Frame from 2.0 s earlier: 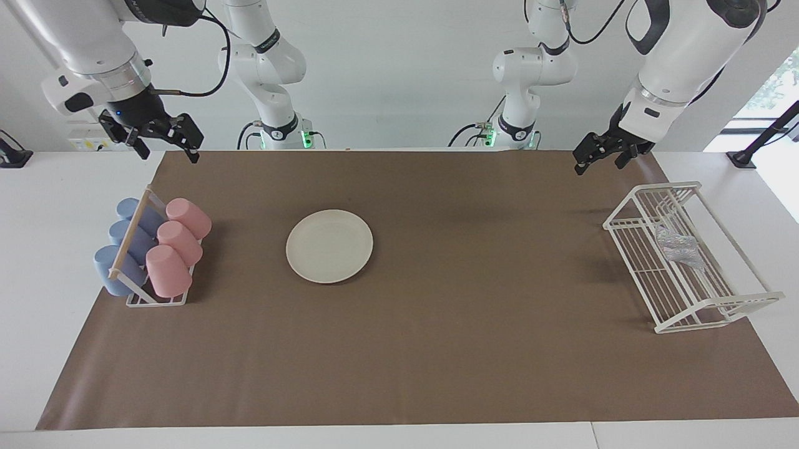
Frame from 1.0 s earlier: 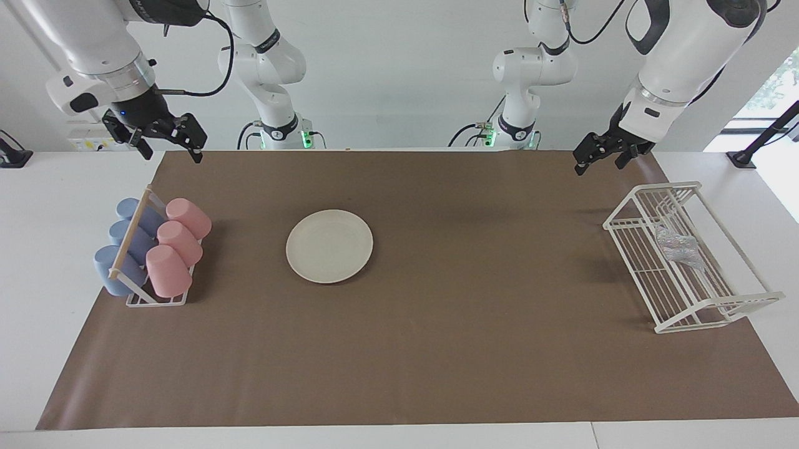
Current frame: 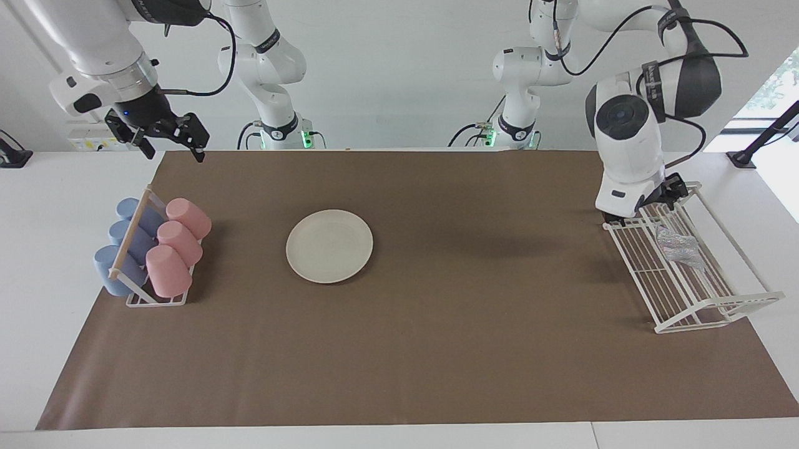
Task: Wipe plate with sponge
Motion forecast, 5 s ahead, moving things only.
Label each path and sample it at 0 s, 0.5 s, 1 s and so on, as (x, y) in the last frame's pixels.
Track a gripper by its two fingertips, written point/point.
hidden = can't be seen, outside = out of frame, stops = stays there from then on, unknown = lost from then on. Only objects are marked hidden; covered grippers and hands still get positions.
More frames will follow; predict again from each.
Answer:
silvery mesh sponge: (680, 248) (680, 248) (681, 249) (681, 250) (683, 254) (638, 244) (578, 219) (526, 201) (488, 183) (458, 178) (436, 173)
robot's left gripper: (626, 224)/(670, 208) (641, 250)/(684, 235) (647, 251)/(685, 238) (666, 246)/(670, 245) (670, 247)/(672, 246) (632, 231)/(634, 230) (579, 210)/(581, 210) (532, 194)/(533, 194) (499, 175)/(499, 176) (470, 171)/(470, 173) (448, 165)/(448, 166)
robot's right gripper: (154, 156)/(200, 159) (155, 156)/(201, 159) (187, 154)/(228, 165) (219, 149)/(246, 171) (272, 157)/(279, 184) (295, 152)/(295, 180) (308, 145)/(308, 174) (324, 133)/(327, 164) (354, 145)/(361, 177) (377, 168)/(382, 201) (395, 160)/(402, 191)

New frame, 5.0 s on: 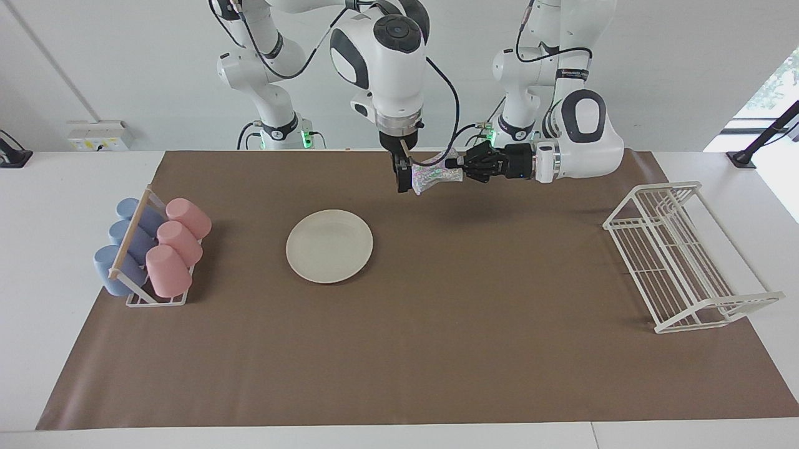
silvery mesh sponge: (436, 173) (437, 172) (436, 173) (434, 173) (434, 173) (434, 174) (434, 175) (433, 176) (401, 186) (355, 211) (343, 230)
robot's left gripper: (448, 165)/(448, 166) (448, 164)/(448, 165) (448, 164)/(448, 165) (448, 164)/(448, 165) (448, 164)/(448, 165) (448, 164)/(448, 165) (448, 164)/(448, 165) (453, 151)/(452, 170) (457, 150)/(456, 172) (491, 168)/(496, 187) (530, 184)/(551, 195)
robot's right gripper: (396, 160)/(402, 191) (410, 156)/(417, 186) (415, 157)/(423, 186) (422, 154)/(432, 183) (423, 156)/(432, 184) (428, 163)/(434, 186) (430, 174)/(432, 182) (430, 177)/(431, 181) (401, 185)/(403, 189) (339, 216)/(343, 220) (338, 235)/(341, 238)

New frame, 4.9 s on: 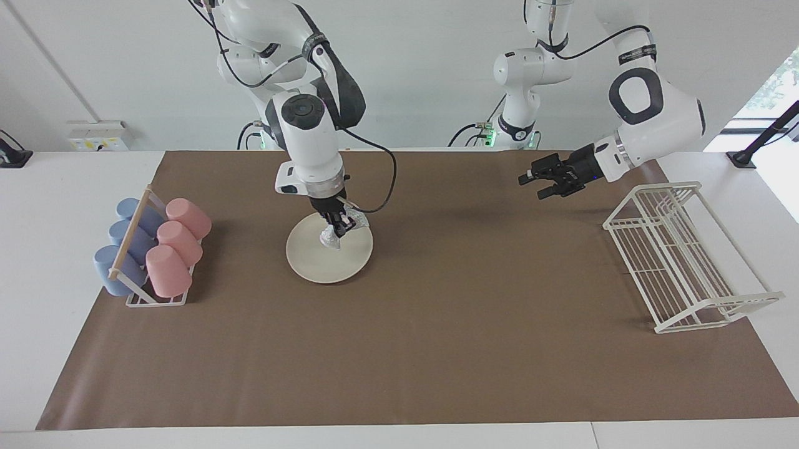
silvery mesh sponge: (343, 227) (343, 238) (347, 242) (322, 247) (318, 247) (339, 241) (336, 243) (322, 250) (350, 242) (363, 234) (387, 220)
robot's left gripper: (520, 182)/(537, 196) (538, 183)/(561, 194) (549, 182)/(576, 193) stops
robot's right gripper: (337, 233)/(340, 236) (340, 242)/(343, 245) (342, 244)/(344, 247) (321, 251)/(324, 254) (308, 255)/(311, 257) (344, 242)/(347, 246) (334, 247)/(337, 251) (311, 256)/(315, 259) (343, 245)/(347, 248) (356, 239)/(359, 244) (381, 225)/(384, 229)

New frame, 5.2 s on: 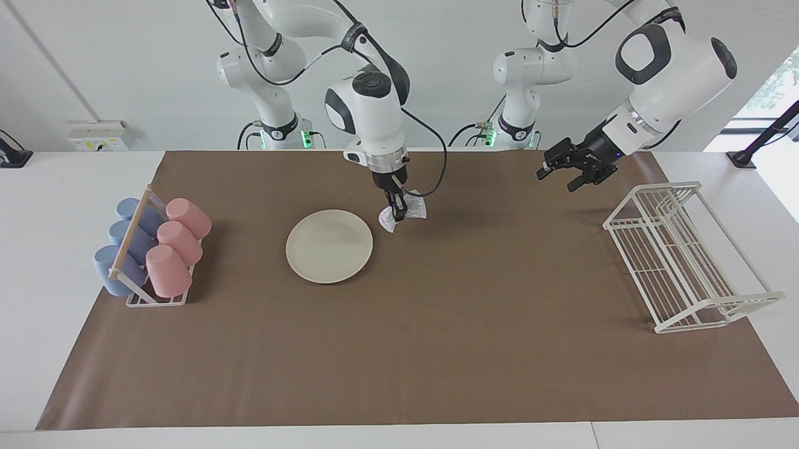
silvery mesh sponge: (402, 211) (425, 190) (437, 186) (437, 188) (437, 189) (439, 189) (455, 200) (482, 208) (517, 212) (570, 198) (615, 199)
robot's left gripper: (541, 177)/(569, 188) (496, 167)/(511, 184) (460, 165)/(466, 186) (450, 170)/(453, 181) (447, 175)/(448, 177) (448, 176)/(448, 177) (463, 184)/(463, 185) (488, 194)/(489, 195) (511, 197)/(513, 196) (559, 182)/(561, 181) (606, 182)/(608, 180)
robot's right gripper: (397, 217)/(399, 221) (421, 196)/(422, 199) (433, 191)/(434, 194) (433, 193)/(434, 196) (432, 194)/(433, 198) (430, 186)/(435, 211) (358, 202)/(380, 225) (250, 186)/(288, 197) (190, 191)/(235, 190) (195, 182)/(242, 179) (191, 172)/(237, 172)

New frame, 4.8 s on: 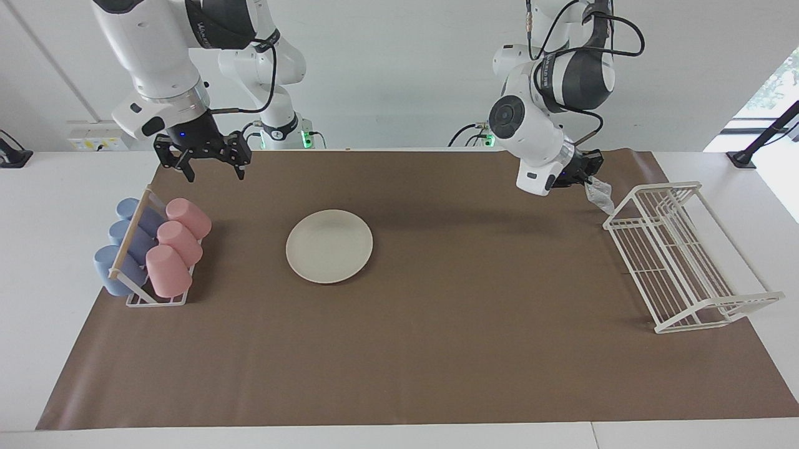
silvery mesh sponge: (599, 196) (638, 203) (677, 233) (687, 245) (682, 250) stops
robot's left gripper: (587, 182)/(589, 181) (622, 192)/(624, 191) (659, 224)/(661, 223) (670, 235)/(672, 234) (665, 241)/(669, 239) (651, 248)/(678, 232) (626, 252)/(664, 230) (597, 238)/(634, 221) (597, 192)/(633, 181) (585, 163)/(622, 156) (579, 165)/(617, 160)
robot's right gripper: (194, 179)/(240, 177) (188, 167)/(234, 169) (167, 155)/(212, 159) (154, 165)/(197, 169) (162, 171)/(205, 173) (173, 172)/(217, 174) stops

